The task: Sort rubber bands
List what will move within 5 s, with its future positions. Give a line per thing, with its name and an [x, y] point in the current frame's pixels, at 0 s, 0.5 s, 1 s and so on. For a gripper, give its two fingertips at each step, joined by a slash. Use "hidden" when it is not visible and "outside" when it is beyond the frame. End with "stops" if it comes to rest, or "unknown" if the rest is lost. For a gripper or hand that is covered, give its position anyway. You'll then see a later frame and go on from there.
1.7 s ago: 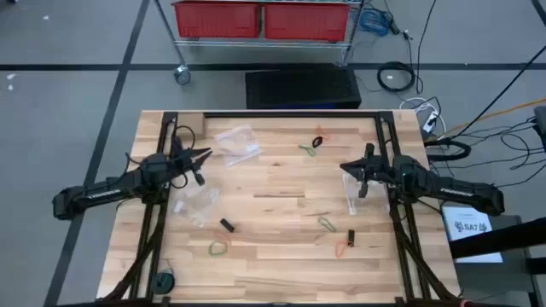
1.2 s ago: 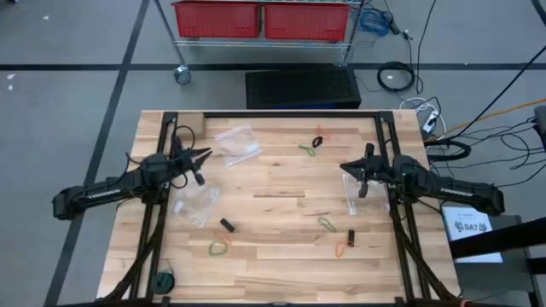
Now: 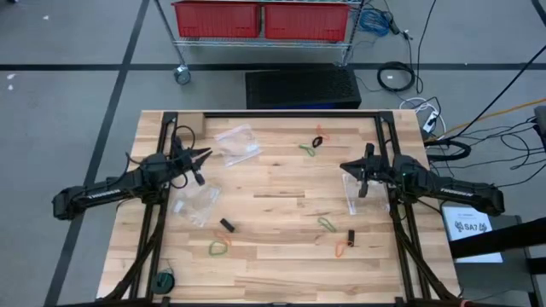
clear plastic zip bag: [238, 145] [238, 145] [238, 145] [238, 145] [238, 145] [238, 145] [238, 145] [240, 145] [247, 147] [254, 148] hidden
robot's left gripper: [212, 150]/[213, 153] [212, 150]/[213, 153] [212, 150]/[213, 153] [212, 150]/[213, 153] [212, 150]/[213, 153] [211, 149]/[213, 152] [211, 147]/[213, 150] [211, 146]/[213, 149] [211, 147]/[213, 149] [216, 156]/[217, 158] [230, 159]/[231, 167]
robot's right gripper: [340, 165]/[340, 165] [342, 163]/[342, 163] [333, 195]/[333, 195] [330, 210]/[330, 210] [296, 205]/[296, 204] [256, 168]/[257, 163] [239, 164]/[239, 158] [236, 160]/[236, 157] [243, 161]/[243, 161] [254, 158]/[254, 158] [260, 165]/[260, 165]

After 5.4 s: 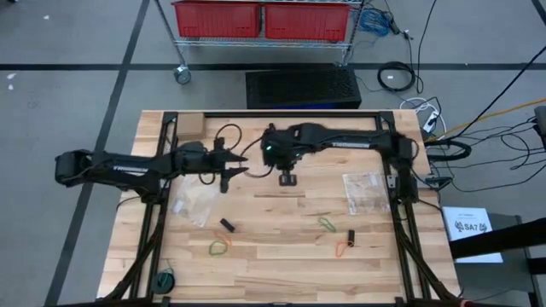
clear plastic zip bag: [268, 165] [271, 173] [271, 178] [278, 180] [276, 179] [276, 179] [276, 178] [274, 185] [271, 190] [270, 193] [269, 197]
robot's left gripper: [248, 160]/[248, 168] [260, 159]/[261, 167] [266, 165]/[266, 174] [260, 163]/[261, 170] [251, 160]/[251, 161] [249, 168]/[249, 169] [247, 170]/[247, 171] [247, 169]/[247, 170] [248, 173]/[248, 175] stops
robot's right gripper: [278, 165]/[278, 165] [276, 168]/[276, 168] [273, 166]/[273, 166] [281, 176]/[281, 174] [279, 198]/[278, 190] [274, 172]/[274, 169] [282, 173]/[282, 173] [274, 180]/[275, 179] [272, 172]/[274, 165] [270, 177]/[272, 171] [269, 183]/[269, 182]

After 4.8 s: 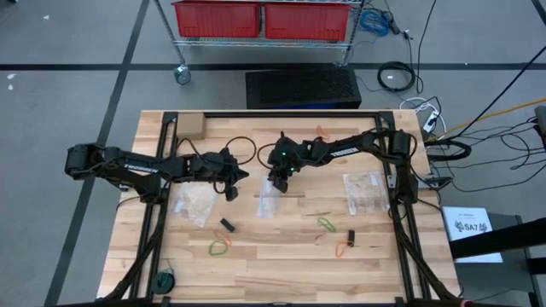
clear plastic zip bag: [269, 197] [269, 197] [272, 193] [273, 193] [272, 193] [270, 195] [264, 191] [263, 179] [264, 170] [266, 166] [268, 161]
robot's right gripper: [268, 179]/[268, 177] [275, 177]/[275, 177] [289, 172]/[289, 172] [282, 175]/[285, 171] [280, 177]/[281, 173] [277, 178]/[278, 176] [272, 174]/[272, 174] [281, 163]/[281, 163] [279, 158]/[279, 158] [284, 149]/[284, 149] [284, 147]/[284, 147]

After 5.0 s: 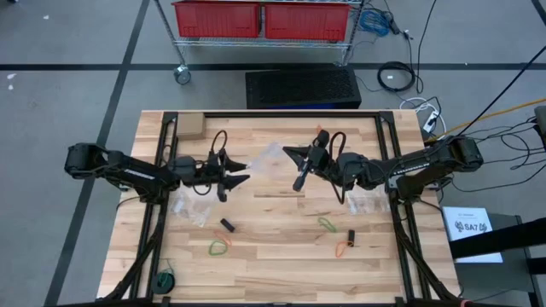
clear plastic zip bag: [268, 161] [268, 161] [268, 161] [268, 161] [269, 162] [270, 171] [266, 177] stops
robot's left gripper: [250, 167]/[250, 176] [249, 165]/[250, 173] [250, 165]/[250, 174] [249, 164]/[250, 170] [248, 162]/[248, 162] [249, 164]/[249, 164] [249, 170]/[249, 170] [246, 179]/[246, 179] [244, 168]/[244, 169] [236, 166]/[236, 167] [235, 166]/[235, 167]
robot's right gripper: [284, 147]/[284, 147] [284, 147]/[284, 147] [284, 147]/[284, 147] [284, 147]/[284, 147] [284, 149]/[284, 149] [286, 163]/[288, 159] [302, 166]/[305, 160] [276, 182]/[278, 175] [256, 198]/[258, 191] [245, 197]/[246, 191] [250, 191]/[251, 188]

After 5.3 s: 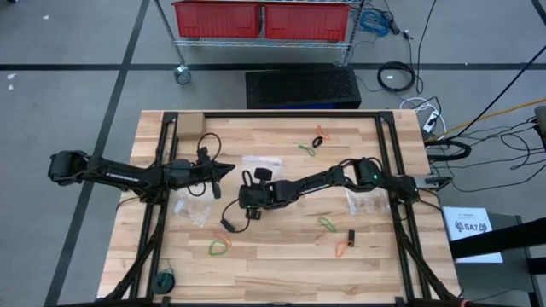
robot's left gripper: [235, 166]/[235, 167] [237, 169]/[237, 170] [243, 177]/[243, 185] [245, 176]/[246, 185] [245, 180]/[245, 180] stops
robot's right gripper: [251, 191]/[251, 190] [262, 184]/[262, 184] [255, 179]/[255, 179] [255, 179]/[255, 179] [254, 179]/[254, 179] [253, 180]/[253, 177] [248, 182]/[249, 173] [246, 180]/[247, 177] [253, 178]/[253, 178] [256, 174]/[257, 172] [247, 181]/[248, 174]

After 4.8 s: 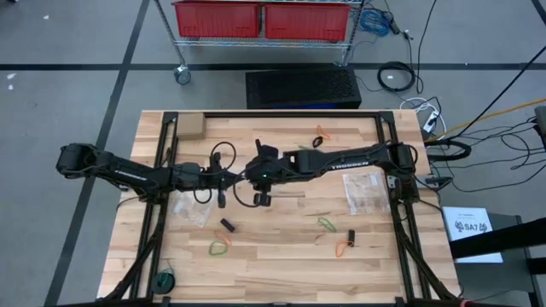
robot's right gripper: [249, 181]/[250, 174] [248, 181]/[249, 174] [249, 178]/[249, 177] [255, 180]/[255, 180] [266, 186]/[266, 185] [272, 188]/[272, 187] [278, 189]/[278, 189] [281, 190]/[281, 189] [283, 191]/[283, 191] [284, 192]/[284, 186] [297, 181]/[298, 173]

